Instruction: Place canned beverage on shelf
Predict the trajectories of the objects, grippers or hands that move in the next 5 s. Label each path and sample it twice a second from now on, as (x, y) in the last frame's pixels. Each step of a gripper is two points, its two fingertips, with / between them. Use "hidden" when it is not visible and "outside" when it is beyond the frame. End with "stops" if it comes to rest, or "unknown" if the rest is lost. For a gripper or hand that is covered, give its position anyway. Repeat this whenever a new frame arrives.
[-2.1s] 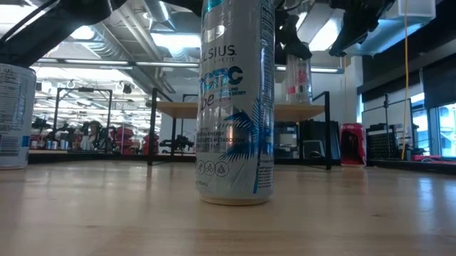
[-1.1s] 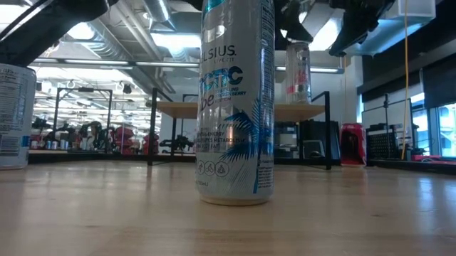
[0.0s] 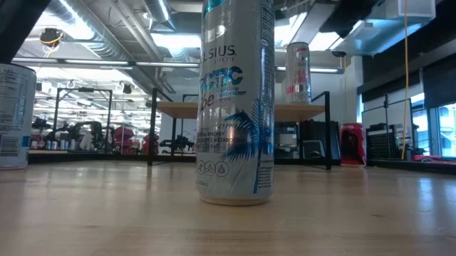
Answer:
white and blue Celsius can: (236, 94) (236, 94) (236, 94) (236, 94) (236, 94) (238, 83) (244, 56) (241, 63) (237, 91) (236, 105) (236, 111)
robot's left gripper: (269, 10)/outside outside outside outside outside outside outside outside outside outside outside
robot's right gripper: (320, 31)/(320, 31) outside outside outside outside/(229, 20) outside/(230, 65) outside/(235, 29) (233, 0)/(231, 31) (233, 35)/(224, 58) (242, 53)/(223, 78) (262, 4)/(245, 40)

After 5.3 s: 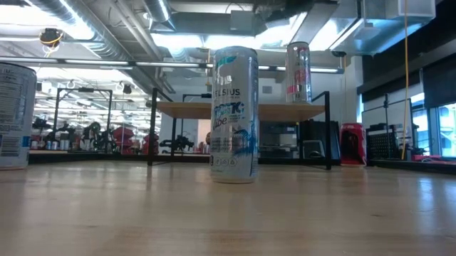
white and blue Celsius can: (235, 114) (235, 114) (235, 114) (245, 93) (256, 57) (246, 23) (254, 49) (259, 60) (263, 72) (264, 77) (264, 77)
robot's left gripper: outside (208, 34)/outside (233, 74)/(237, 53) (241, 99)/(247, 83) (265, 32)/(275, 13) (240, 18)/(251, 8) (251, 45)/(262, 39) (259, 69)/(269, 63) (260, 71)/(271, 64) (260, 70)/(274, 61) (259, 41)/(274, 29)
robot's right gripper: outside/(289, 18) outside/(342, 34) outside/(350, 46) outside/(347, 45) outside/(347, 35) outside/(339, 24) (347, 32)/(340, 47) (347, 37)/(342, 51) stops

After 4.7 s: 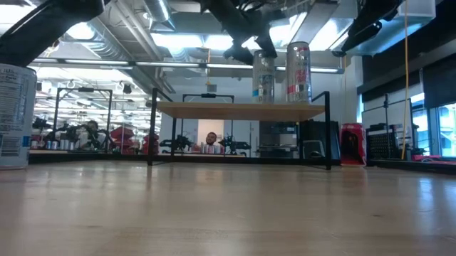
robot's left gripper: (261, 67)/(276, 57) (260, 23)/(274, 7) (236, 8)/outside outside (118, 14)/outside (101, 35)/(104, 21) (44, 59)/(57, 49) (35, 64)/(52, 57) (66, 50)/(79, 38) (37, 67)/(51, 61) (33, 75)/(43, 70)
robot's right gripper: (348, 36)/(343, 51) (346, 35)/(342, 50) (335, 18)/(330, 39) (311, 0)/(307, 25) (284, 14)/(286, 41) outside/(287, 19) outside/(288, 25) outside/(283, 31) (273, 3)/(279, 35) stops

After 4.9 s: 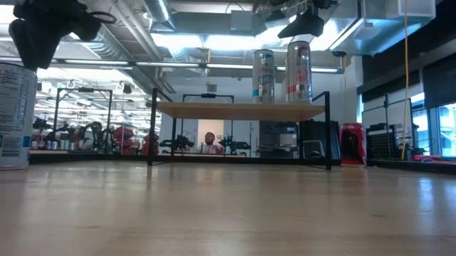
white and blue Celsius can: (9, 117) (9, 117) (11, 117) (94, 88) (98, 101) (100, 109) (99, 109) (99, 110) (99, 110) (99, 110) (91, 109)
robot's left gripper: (31, 74)/(42, 69) (7, 85)/(8, 81) (7, 87)/(2, 82) (96, 65)/(84, 54) (127, 68)/(99, 57) (121, 78)/(84, 69) (125, 79)/(78, 67) (128, 41)/(93, 16) outside (88, 35)/(137, 28) (81, 52)/(126, 52)
robot's right gripper: (274, 6)/(280, 36) (273, 7)/(279, 37) (268, 4)/(273, 36) outside/(271, 27) (269, 19)/(271, 54) (269, 22)/(272, 56) (269, 22)/(272, 56) (277, 5)/(274, 42) (314, 21)/(300, 43) (317, 36)/(299, 53) (315, 35)/(297, 52)

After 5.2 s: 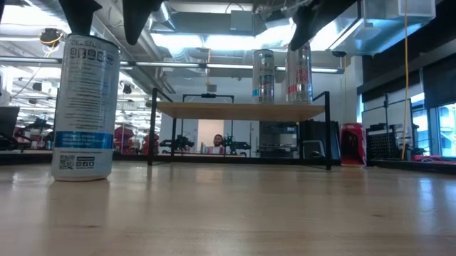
white and blue Celsius can: (86, 108) (86, 108) (85, 108) (83, 107) (139, 96) (136, 101) (140, 110) (145, 110) (149, 111) stops
robot's left gripper: (82, 47)/(127, 45) (65, 42)/(107, 39) (68, 59)/(104, 57) (75, 73)/(94, 68) (145, 64)/(130, 52) (152, 68)/(123, 58) (163, 76)/(128, 64) (168, 75)/(134, 65) (169, 76)/(136, 64) (179, 27)/outside (149, 17)/outside
robot's right gripper: (311, 33)/(294, 50) (308, 31)/(291, 49) (306, 30)/(290, 47) (306, 20)/(288, 43) (302, 18)/(287, 43) (297, 17)/(290, 45) (295, 18)/(290, 46) (299, 15)/(290, 44) (301, 13)/(290, 43) (302, 10)/(289, 39) (325, 13)/(300, 36)

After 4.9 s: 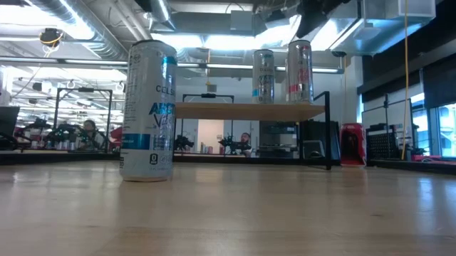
white and blue Celsius can: (149, 111) (149, 111) (147, 110) (142, 110) (142, 110) (142, 110) (144, 110) (172, 72) (217, 23) (256, 37) (261, 55)
robot's left gripper: (151, 13)/outside (145, 63)/(184, 53) (144, 57)/(174, 44) (134, 10)/outside (118, 48)/(172, 35) (116, 86)/(168, 76) (140, 85)/(160, 84) (168, 53)/(173, 48) (215, 10)/outside (251, 26)/(259, 18) (258, 50)/(263, 44)
robot's right gripper: (324, 12)/(300, 37) (329, 21)/(300, 42) (321, 19)/(297, 42) (322, 18)/(296, 40) (324, 23)/(296, 41) (315, 27)/(291, 43) (303, 21)/(281, 36) (300, 12)/(286, 37) outside/(313, 4) outside/(331, 19) (343, 25)/(332, 44)

